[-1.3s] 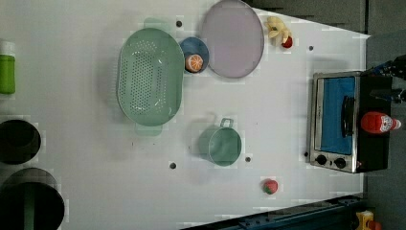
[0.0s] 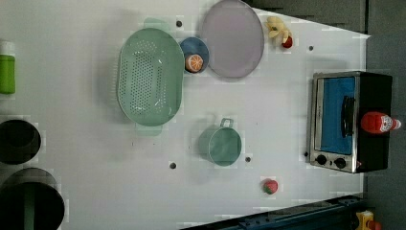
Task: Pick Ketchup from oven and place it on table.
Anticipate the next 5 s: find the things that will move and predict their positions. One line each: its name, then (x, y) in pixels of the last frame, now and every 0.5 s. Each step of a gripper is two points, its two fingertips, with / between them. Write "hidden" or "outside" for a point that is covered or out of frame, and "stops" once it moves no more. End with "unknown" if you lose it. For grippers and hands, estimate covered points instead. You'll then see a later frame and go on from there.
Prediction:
red ketchup bottle: (379, 123) (378, 128) (382, 128) (388, 122) (367, 93) (320, 86) (293, 105) (280, 115) (267, 125) stops
black robot gripper: outside (386, 115)/(383, 144) (387, 114)/(386, 141) (389, 109)/(393, 132) (358, 81)/(372, 91) (303, 79)/(321, 77) (283, 96)/(299, 98) (279, 100)/(294, 111) (275, 104)/(289, 124) (373, 67)/(380, 99) (384, 92)/(404, 123)

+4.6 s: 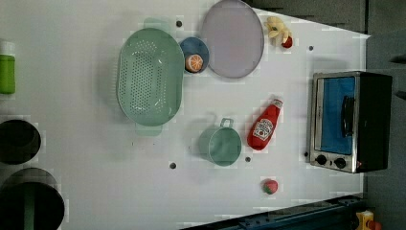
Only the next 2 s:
black robot gripper: (389, 60)/(395, 94) (382, 95)/(404, 126) (367, 94)/(383, 123) (375, 93)/(390, 123) (380, 92)/(395, 123)

